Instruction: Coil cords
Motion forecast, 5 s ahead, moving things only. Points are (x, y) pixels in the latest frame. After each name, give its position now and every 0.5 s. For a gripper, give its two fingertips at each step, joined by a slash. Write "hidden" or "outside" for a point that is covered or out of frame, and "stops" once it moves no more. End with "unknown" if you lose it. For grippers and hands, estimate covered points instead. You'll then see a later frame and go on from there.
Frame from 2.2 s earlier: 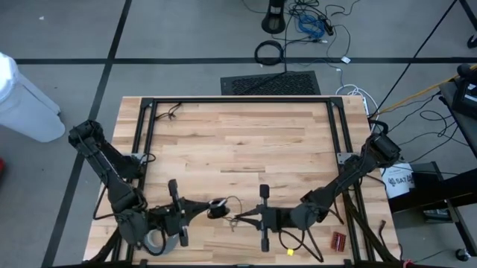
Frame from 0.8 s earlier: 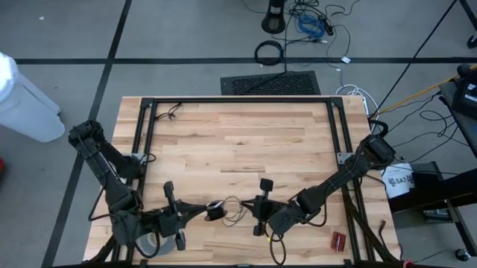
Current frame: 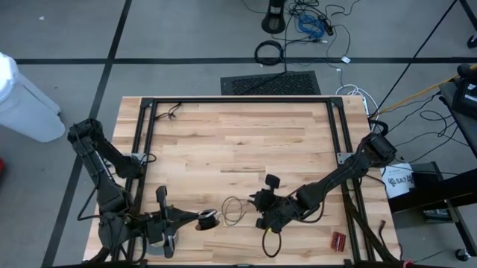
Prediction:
black cord spool: (207, 220) (213, 212) (214, 211) (215, 210) (215, 210) (216, 210) (216, 210) (215, 204) (213, 194) (212, 190) (209, 187)
robot's left gripper: (199, 216)/(199, 216) (204, 208)/(204, 208) (205, 207)/(205, 207) (207, 206)/(207, 206) (208, 206)/(208, 206) (208, 206)/(208, 206) (208, 206)/(208, 206) (207, 206)/(207, 206) (204, 192)/(204, 192) (203, 189)/(203, 189) (201, 186)/(201, 186)
robot's right gripper: (250, 200)/(251, 197) (234, 214)/(234, 206) (225, 220)/(225, 209) (219, 218)/(219, 208) (219, 213)/(219, 213) (219, 220)/(219, 213) (218, 215)/(218, 212) (222, 212)/(222, 212) (228, 214)/(228, 214) (227, 223)/(227, 223) (228, 229)/(228, 229)

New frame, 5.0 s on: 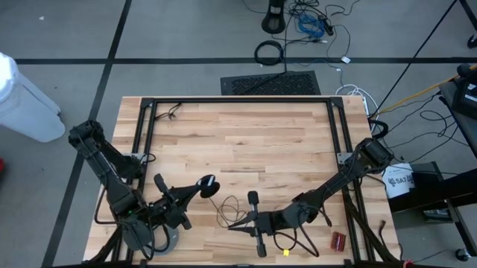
black cord spool: (209, 187) (213, 193) (217, 200) (221, 203) (223, 204) (225, 205) (229, 197) (234, 186) (243, 176) (245, 171) (246, 171)
thin dark cord: (227, 211) (227, 214) (227, 217) (227, 219) (228, 219) (228, 220) (228, 216) (229, 211) (233, 208) stops
robot's left gripper: (200, 186)/(200, 186) (199, 188)/(199, 188) (208, 197)/(208, 197) (214, 203)/(214, 203) (215, 203)/(216, 203) (220, 201)/(220, 201) (219, 195)/(220, 201) (208, 191)/(211, 199) (230, 195)/(232, 203) (230, 185)/(238, 201) (236, 176)/(244, 190)
robot's right gripper: (228, 229)/(228, 229) (234, 233)/(234, 229) (239, 209)/(238, 201) (234, 207)/(233, 199) (231, 206)/(229, 198) (229, 201)/(229, 200) (230, 194)/(230, 194) (240, 181)/(240, 181) (249, 171)/(249, 171) (251, 163)/(251, 163) (251, 167)/(251, 167)

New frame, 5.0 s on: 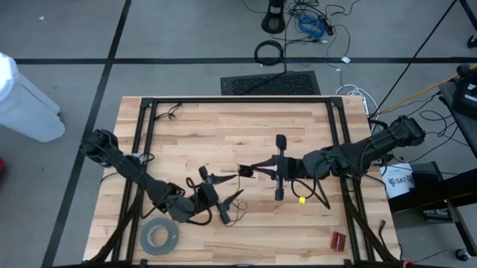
black cord spool: (246, 171) (246, 173) (248, 184) (248, 184) (247, 180) (247, 176) stops
thin dark cord: (236, 205) (227, 203) (221, 207) (232, 206) (241, 204) stops
robot's left gripper: (236, 176)/(243, 190) (218, 177)/(219, 178) (207, 196)/(207, 197) (204, 181)/(206, 192) (221, 144)/(223, 156) (219, 156)/(215, 166) (221, 152)/(220, 163) (227, 161)/(225, 171) (232, 161)/(231, 172) (231, 160)/(230, 171) (235, 160)/(235, 171)
robot's right gripper: (251, 167)/(251, 167) (251, 169)/(251, 169) (254, 180)/(254, 180) (253, 179)/(253, 179) (252, 175)/(252, 175) (251, 166)/(251, 166) (252, 168)/(252, 168) stops

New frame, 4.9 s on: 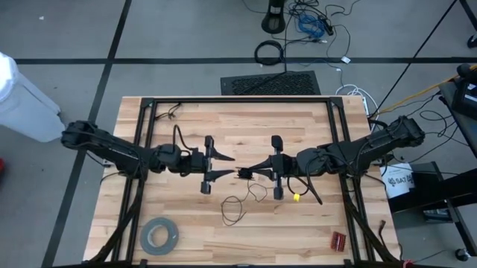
black cord spool: (245, 173) (245, 175) (246, 175) (247, 176) (247, 174) (239, 177) (223, 191) (221, 192) (221, 193) stops
thin dark cord: (243, 202) (243, 202) (243, 203) (244, 203) (244, 202) (242, 203) (234, 209) stops
robot's left gripper: (235, 160)/(235, 171) (236, 163)/(235, 174) (241, 165)/(240, 176) (242, 166)/(241, 175) (242, 169)/(242, 169) (233, 171)/(233, 172) (218, 186)/(218, 186) (217, 186)/(217, 186) (216, 186)/(216, 186) (212, 187)/(212, 187) (212, 186)/(212, 186)
robot's right gripper: (249, 169)/(249, 169) (249, 171)/(249, 171) (249, 171)/(249, 171) (249, 171)/(249, 170) (250, 170)/(250, 170) (255, 172)/(255, 166) (247, 201)/(248, 195) (230, 202)/(231, 191) (229, 193)/(229, 193) (233, 202)/(233, 200) (230, 208)/(231, 198)

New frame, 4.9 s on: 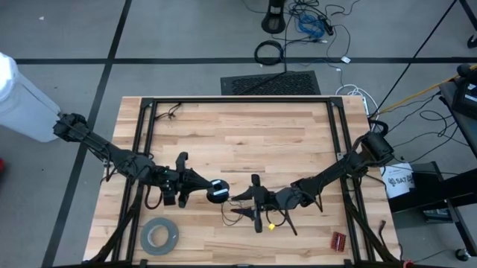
black cord spool: (218, 191) (218, 191) (218, 189) (220, 181) (220, 175) (219, 169) (218, 175) (216, 183) (215, 188) (217, 189) (221, 189)
robot's left gripper: (212, 186)/(212, 186) (213, 186)/(213, 186) (213, 184)/(213, 184) (213, 179)/(213, 179) (213, 167)/(213, 167) (213, 165)/(213, 165) (211, 172)/(211, 172) (209, 182)/(209, 182) (209, 183)/(209, 183) (209, 185)/(209, 185) (209, 179)/(209, 183)
robot's right gripper: (231, 209)/(231, 200) (227, 205)/(228, 197) (227, 200)/(227, 199) (233, 205)/(233, 205) (226, 215)/(226, 215) (213, 222)/(213, 220) (231, 203)/(232, 195) (228, 186)/(228, 178) (225, 187)/(224, 181) stops

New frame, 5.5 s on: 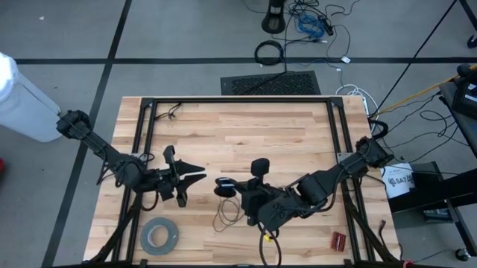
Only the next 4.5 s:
black cord spool: (226, 188) (226, 175) (225, 167) (224, 165) (224, 165) (224, 159) (229, 160) (232, 167) (230, 171) (229, 174)
thin dark cord: (227, 213) (228, 210) (230, 208) (230, 206) (230, 206) (229, 204) (230, 203) (218, 195) (218, 197) (217, 199)
robot's left gripper: (206, 171)/(207, 176) (208, 181)/(209, 187) (221, 173)/(224, 185) (226, 165)/(229, 178) (227, 169)/(228, 174) (229, 175)/(229, 175) (219, 175)/(219, 175) (195, 159)/(195, 160) (192, 169)/(193, 175) (193, 165)/(194, 173)
robot's right gripper: (234, 183)/(234, 183) (236, 171)/(236, 171) (235, 165)/(235, 165) (234, 162)/(234, 162) (235, 162)/(235, 162) (234, 158)/(234, 158) (238, 158)/(238, 158) (242, 165)/(242, 165) (243, 168)/(243, 168) (240, 169)/(240, 169)

